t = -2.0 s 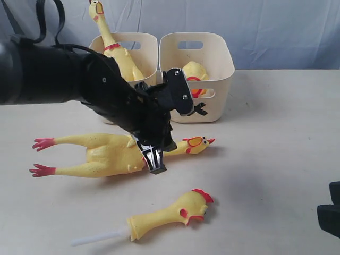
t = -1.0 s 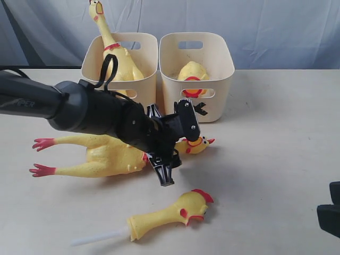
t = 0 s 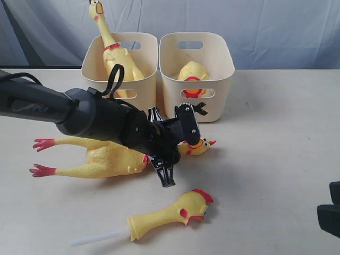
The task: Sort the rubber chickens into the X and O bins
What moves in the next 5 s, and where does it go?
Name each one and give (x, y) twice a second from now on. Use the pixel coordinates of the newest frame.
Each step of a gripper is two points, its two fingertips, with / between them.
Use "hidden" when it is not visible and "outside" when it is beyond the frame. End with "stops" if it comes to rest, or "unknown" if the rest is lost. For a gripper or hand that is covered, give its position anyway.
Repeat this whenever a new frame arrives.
whole yellow rubber chicken: (118, 156) (119, 139) (130, 81) (135, 40) (133, 31) (135, 28) (135, 25) (135, 24) (134, 25) (130, 30) (128, 37)
robot's left gripper: (177, 149)/(180, 160) (182, 128)/(184, 138) (191, 48)/(195, 59) outside outside outside outside outside outside outside outside

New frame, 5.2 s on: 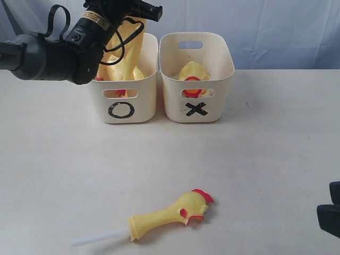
whole yellow rubber chicken: (127, 40) (127, 47) (127, 54) (127, 55) (129, 56) (130, 56) (133, 57) (138, 58) stops
robot's left gripper: outside outside outside outside outside outside outside outside/(146, 4) (118, 9)/(119, 10) (94, 38)/(94, 38) (40, 87)/(40, 87)

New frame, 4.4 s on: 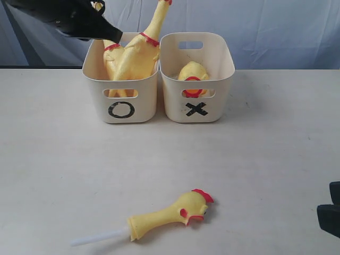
rubber chicken head with white tube: (158, 218) (158, 218) (158, 218) (158, 218) (158, 218) (158, 218) (158, 218) (158, 218) (158, 218) (159, 217) (143, 164)
robot's left gripper: (101, 33)/(101, 34) (57, 70)/(57, 71) outside outside outside outside outside stops
robot's right gripper: (313, 214)/(325, 191) (313, 214)/(325, 191) (310, 179)/(323, 159) (258, 168)/(273, 152) (219, 193)/(223, 172) (177, 215)/(176, 194) (166, 218)/(162, 199) (166, 228)/(161, 201) (165, 228)/(161, 202) (166, 226)/(164, 211) (149, 189)/(152, 176)

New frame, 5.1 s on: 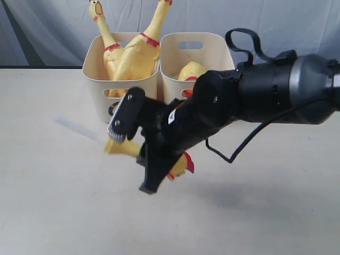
rubber chicken head with white tube: (139, 151) (185, 58) (201, 25) (200, 34) (205, 48) (205, 61) (210, 67) stops
robot's right gripper: (139, 163)/(144, 151) (170, 27)/(182, 22) (190, 15)/(201, 14) (201, 30)/(211, 30) (199, 44)/(209, 43) (191, 48)/(216, 46) (191, 36)/(211, 34) (187, 3)/(187, 3) (180, 14)/(180, 14) (222, 48)/(222, 48) (254, 58)/(254, 58)

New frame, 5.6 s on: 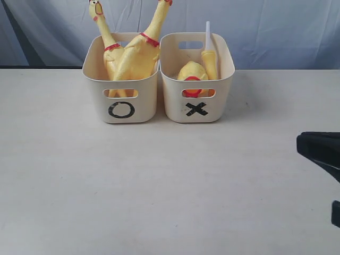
robot's right gripper: (296, 143)/(296, 143) outside outside outside outside outside outside outside outside outside outside

